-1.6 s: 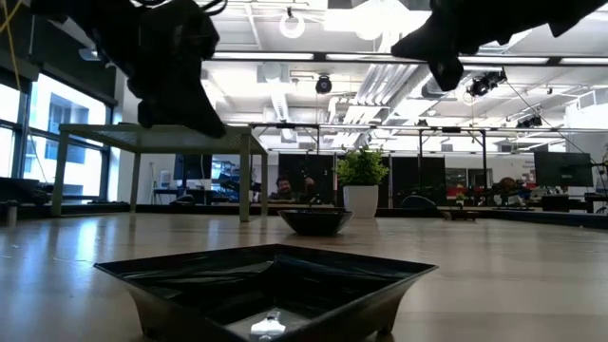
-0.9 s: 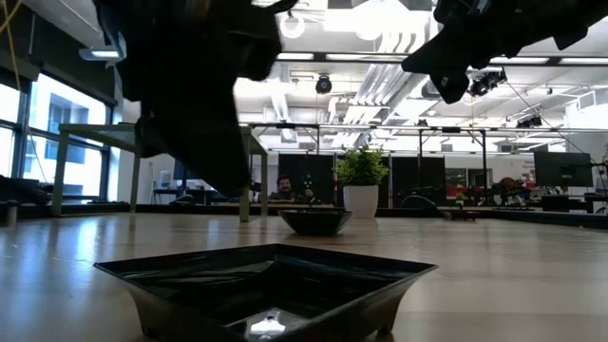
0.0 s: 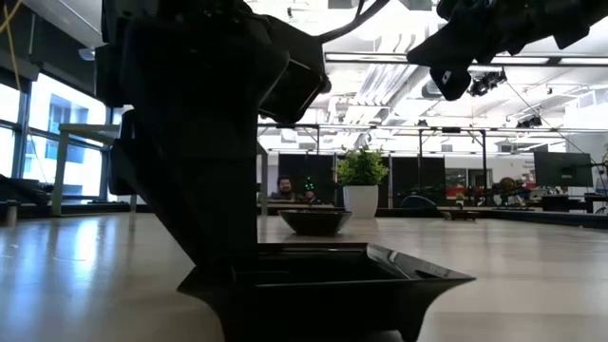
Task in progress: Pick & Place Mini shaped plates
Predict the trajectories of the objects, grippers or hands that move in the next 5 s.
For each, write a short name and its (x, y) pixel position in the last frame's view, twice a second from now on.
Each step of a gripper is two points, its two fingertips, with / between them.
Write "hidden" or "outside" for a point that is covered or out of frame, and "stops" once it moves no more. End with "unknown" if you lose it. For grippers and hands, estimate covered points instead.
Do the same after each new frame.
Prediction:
black square footed plate: (323, 294) (323, 213) (323, 133) (309, 68) (239, 59) (199, 70) (180, 94) (165, 113) (166, 115) (168, 118) (170, 119)
robot's left gripper: (217, 266)/(234, 250) (240, 253)/(241, 252) (253, 129)/(253, 129) (273, 62)/(273, 62) (216, 51)/(216, 51) (159, 76)/(159, 76) (149, 106)/(149, 106) (147, 109)/(147, 109) (144, 112)/(146, 110) (145, 111)/(150, 106) (149, 110)/(149, 109)
robot's right gripper: (408, 57)/(408, 57) (408, 57)/(408, 58) (408, 56)/(408, 56) (405, 55)/(405, 55) (401, 60)/(401, 60) (398, 68)/(398, 68) stops

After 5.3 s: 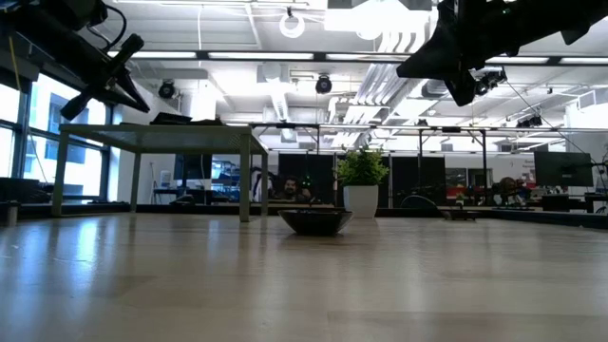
robot's left gripper: (149, 109)/(150, 108) (168, 88)/(170, 84) (183, 90)/(185, 87) (181, 102)/(184, 99) (168, 110)/(175, 109) (172, 118)/(176, 118) (171, 111)/(171, 111) (167, 108)/(167, 108) (160, 110)/(162, 111) (177, 105)/(177, 105) (175, 123)/(175, 123)

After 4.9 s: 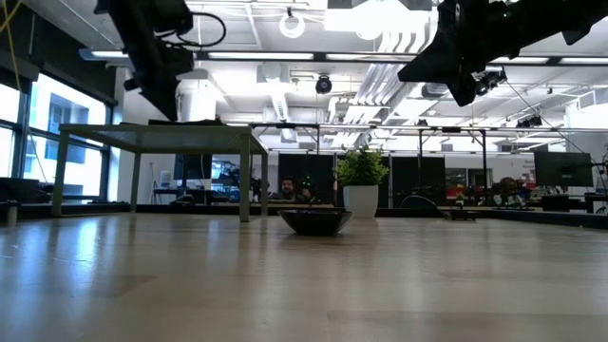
small glossy black bowl: (315, 221) (315, 221) (315, 221) (315, 221) (315, 221) (315, 221) (315, 221) (314, 221) (305, 208) (284, 147) (263, 85)
robot's left gripper: (175, 119)/(175, 119) (171, 129)/(171, 129) (170, 109)/(170, 109) (220, 82)/(220, 82) (230, 110)/(230, 110) (260, 169)/(274, 157) (271, 207)/(286, 197) (275, 211)/(284, 205) (279, 209)/(279, 209) (259, 125)/(259, 125) (241, 90)/(241, 90)
robot's right gripper: (398, 77)/(398, 77) (398, 77)/(398, 77) (398, 77)/(398, 77) (408, 92)/(408, 93) (415, 93)/(415, 94) stops

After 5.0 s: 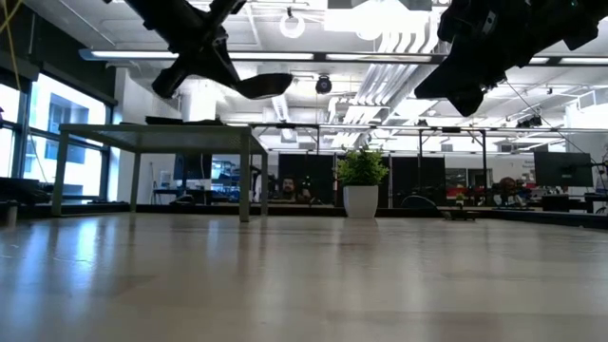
small glossy black bowl: (263, 85) (232, 68) (175, 80) (145, 95) (136, 100) (134, 105) (136, 109) (137, 119) (138, 125) stops
robot's left gripper: (241, 90)/(241, 90) (214, 67)/(214, 67) (152, 72)/(152, 72) (125, 85)/(125, 85) (124, 85)/(124, 85) (122, 91)/(122, 91) (123, 94)/(123, 94) (121, 97)/(123, 98) (121, 97)/(128, 98) (188, 53)/(189, 53) (234, 40)/(234, 40)
robot's right gripper: (416, 94)/(416, 95) (415, 94)/(415, 94) (414, 93)/(414, 94) (414, 94)/(414, 94) (412, 96)/(412, 96) (406, 88)/(406, 89) (403, 80)/(403, 80) (403, 80)/(403, 80) (403, 80)/(403, 80) (399, 75)/(399, 75) (398, 71)/(398, 72)

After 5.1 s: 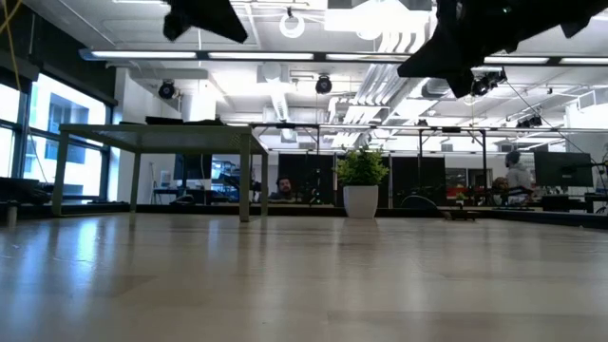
black square footed plate: (461, 216) (461, 216) (461, 216) (461, 216) (461, 216) (461, 216) (460, 216) (451, 215) (421, 215) (415, 216) (411, 216)
robot's left gripper: (245, 41)/(245, 41) (255, 46)/(255, 46) (254, 56)/(254, 56) (247, 64)/(247, 64) (219, 67)/(219, 67) stops
robot's right gripper: (397, 72)/(398, 73) (427, 122)/(427, 122) (462, 165)/(468, 167) (463, 192)/(475, 192) (452, 199)/(462, 201) (448, 205)/(455, 206) (443, 214)/(450, 214) (442, 212)/(443, 212) (430, 175)/(431, 175) (423, 197)/(432, 199) (417, 219)/(425, 221)

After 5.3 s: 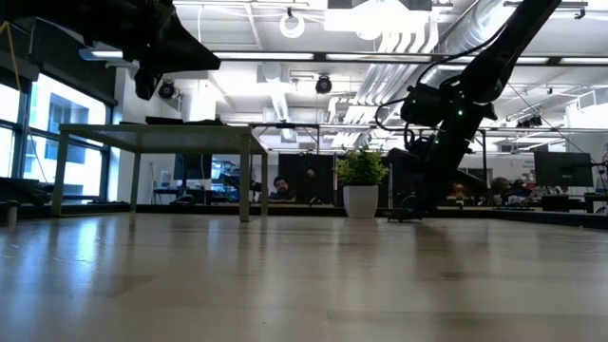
black square footed plate: (404, 216) (388, 202) (318, 173) (209, 201) (179, 221) (177, 222) (177, 222) (179, 222) (166, 221) (160, 220) (159, 220)
robot's left gripper: (220, 64)/(220, 64) (220, 64)/(220, 64) (212, 84)/(212, 84) (201, 96)/(202, 96) (196, 105)/(196, 105) (183, 133)/(183, 133) (198, 160)/(198, 160) (197, 201)/(205, 201) (184, 216)/(186, 217) (171, 184)/(173, 185) (154, 203)/(161, 208)
robot's right gripper: (415, 214)/(416, 214) (398, 196)/(398, 196) (345, 167)/(345, 168) (224, 184)/(224, 184) (206, 188)/(214, 194) (266, 132)/(267, 133) (373, 123)/(373, 123) (402, 116)/(402, 117) (402, 110)/(402, 110) stops

